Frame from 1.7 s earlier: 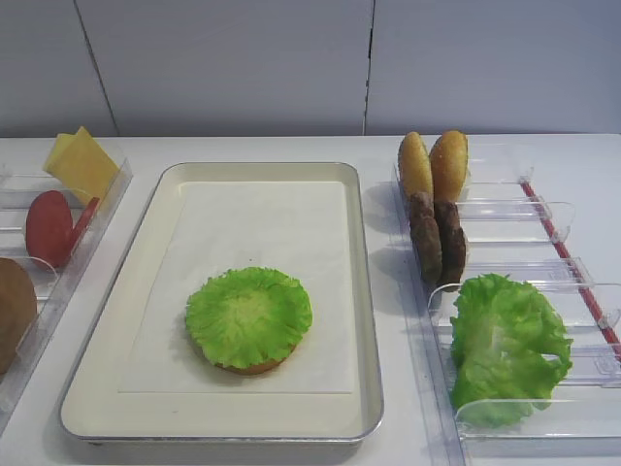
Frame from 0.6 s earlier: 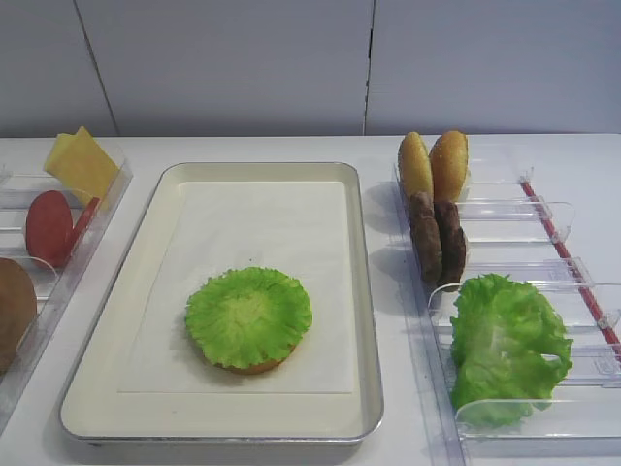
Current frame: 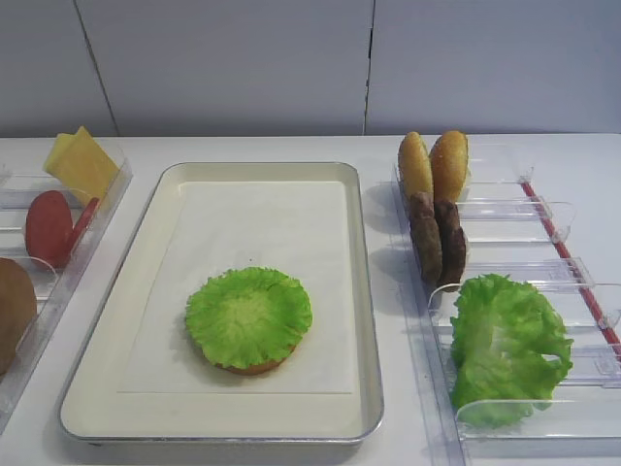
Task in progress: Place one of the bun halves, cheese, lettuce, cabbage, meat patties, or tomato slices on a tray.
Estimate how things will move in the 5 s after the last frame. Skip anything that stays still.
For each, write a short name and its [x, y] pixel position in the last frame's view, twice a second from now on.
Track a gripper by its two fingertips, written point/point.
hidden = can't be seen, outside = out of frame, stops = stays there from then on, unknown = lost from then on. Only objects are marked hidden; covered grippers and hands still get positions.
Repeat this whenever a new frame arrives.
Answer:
red tomato slice: [82, 224] [82, 224] [82, 224] [82, 224] [82, 224] [82, 224] [82, 224] [81, 225] [80, 226] [77, 224] [98, 226]
robot's left gripper: outside outside outside/[2, 222] [41, 176]/[86, 194] [62, 193]/[102, 209] [74, 207]/[112, 223] [77, 221]/[113, 237] [73, 218]/[92, 227] [77, 219]/[84, 222] [68, 223]/[76, 226] [85, 177]/[94, 180]

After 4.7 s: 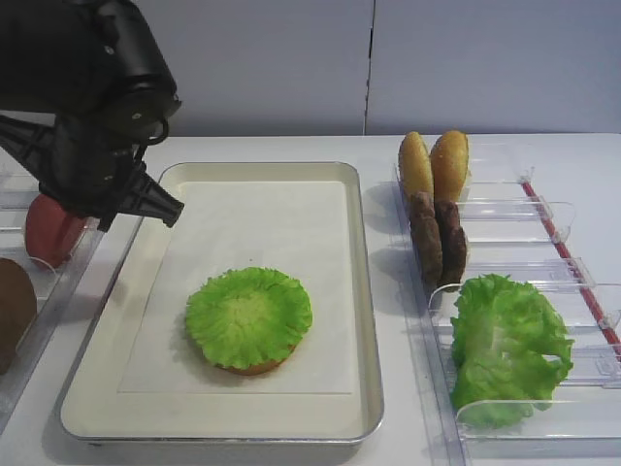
red tomato slice: [75, 221] [116, 229] [156, 237] [197, 245] [214, 207] [229, 222] [240, 265] [245, 284] [247, 286] stops
robot's left gripper: [76, 213]/[83, 216] [82, 144]/[91, 147] [143, 176]/[152, 177] [188, 234]/[197, 234] [208, 175]/[213, 172] [213, 206]/[216, 201] [223, 260]/[226, 255] [230, 276]/[233, 271] [232, 287]/[235, 283] [230, 286]/[233, 281] [237, 281]/[240, 276]

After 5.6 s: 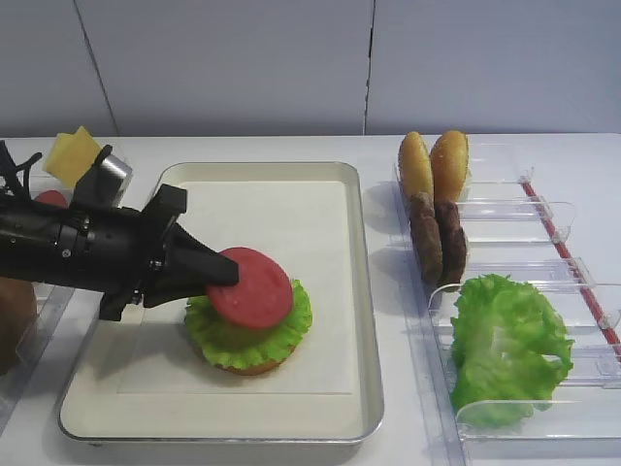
red tomato slice: [248, 287] [242, 301] [238, 306] [242, 308] [245, 309] stops
robot's left gripper: [235, 281]/[239, 275] [231, 294]/[245, 273] [225, 305]/[248, 277] [223, 310]/[248, 285] [213, 304]/[241, 285] [224, 311]/[254, 293] [199, 290]/[232, 279] [143, 204]/[180, 204] outside/[34, 133] outside outside

